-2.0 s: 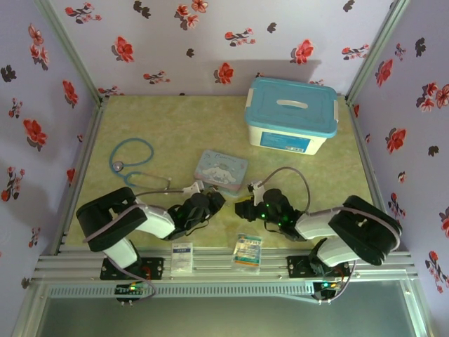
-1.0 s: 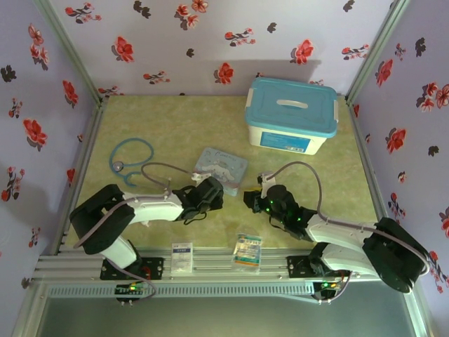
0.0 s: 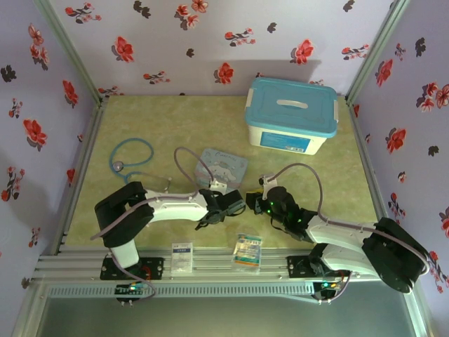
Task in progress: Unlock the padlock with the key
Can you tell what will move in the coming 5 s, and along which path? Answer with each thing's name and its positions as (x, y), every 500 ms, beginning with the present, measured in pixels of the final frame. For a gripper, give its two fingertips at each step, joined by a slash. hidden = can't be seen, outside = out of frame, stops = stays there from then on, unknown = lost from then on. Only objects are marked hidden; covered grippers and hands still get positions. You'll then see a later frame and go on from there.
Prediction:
brass padlock: hidden hidden hidden hidden (213, 199) hidden hidden hidden hidden (222, 197) (220, 194)
robot's left gripper: (206, 204)/(215, 206) (210, 207)/(217, 209) (196, 176)/(212, 177) (193, 160)/(205, 160) (194, 165)/(204, 165) (191, 164)/(202, 163) (190, 167)/(201, 167) (194, 161)/(205, 161) (200, 163)/(208, 163) (202, 161)/(208, 161) (202, 160)/(208, 160)
robot's right gripper: (248, 193)/(253, 191) (249, 194)/(254, 193) (241, 195)/(250, 194) (220, 198)/(228, 197) (223, 192)/(231, 192) (208, 199)/(219, 199) (213, 202)/(222, 202) (219, 203)/(224, 204) (220, 202)/(224, 203) (224, 200)/(225, 200) (223, 196)/(223, 196)

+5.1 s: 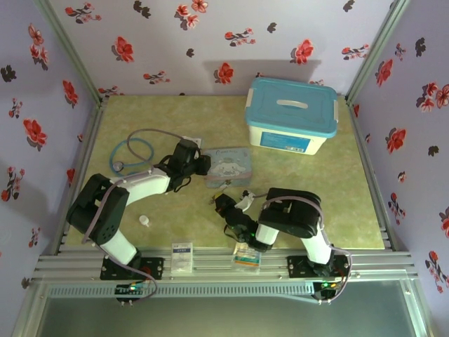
brass padlock: (220, 194) (222, 192) (228, 191) (229, 190) (230, 189) (232, 186) (237, 184) (243, 182) (259, 178) (257, 182) (251, 187)
small metal key: (212, 201) (215, 199) (220, 197) (221, 196) (223, 195) (224, 191) (229, 189) (235, 188) (251, 185) (251, 189) (247, 195)
robot's left gripper: (202, 160)/(208, 160) (202, 160)/(208, 160) (203, 159)/(208, 160) (199, 160)/(210, 160) (205, 162)/(212, 162) (205, 161)/(211, 161) (204, 160)/(210, 160) (203, 160)/(209, 160) (201, 158)/(209, 158) (198, 151)/(206, 150) (198, 151)/(206, 150)
robot's right gripper: (220, 194)/(220, 194) (224, 193)/(224, 193) (230, 191)/(230, 192) (231, 190)/(231, 190) (232, 189)/(232, 190) (234, 186)/(235, 187) (240, 184)/(240, 185) (241, 183)/(242, 183) (257, 174)/(258, 175) (254, 185)/(254, 186) (249, 187)/(249, 188)

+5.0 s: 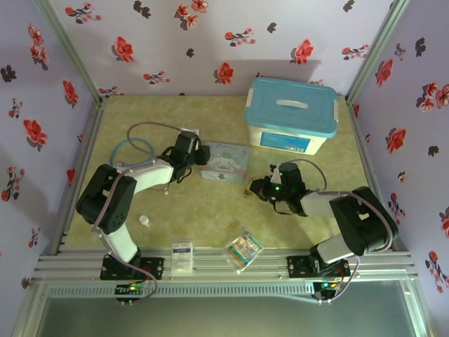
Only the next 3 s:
brass padlock: (251, 187) (253, 196) (258, 199) (263, 201) stops
small metal key: (247, 195) (250, 204) (254, 206) (261, 211) stops
robot's left gripper: (198, 151)/(206, 151) (198, 151)/(206, 151) (196, 152)/(206, 151) (189, 152)/(204, 151) (138, 154)/(164, 150) (122, 163)/(147, 161) (122, 161)/(147, 158)
robot's right gripper: (249, 187)/(249, 188) (252, 196)/(252, 197) (256, 198)/(257, 199) (266, 198)/(273, 200) (296, 157)/(322, 163) (310, 164)/(335, 171) (305, 156)/(329, 162)

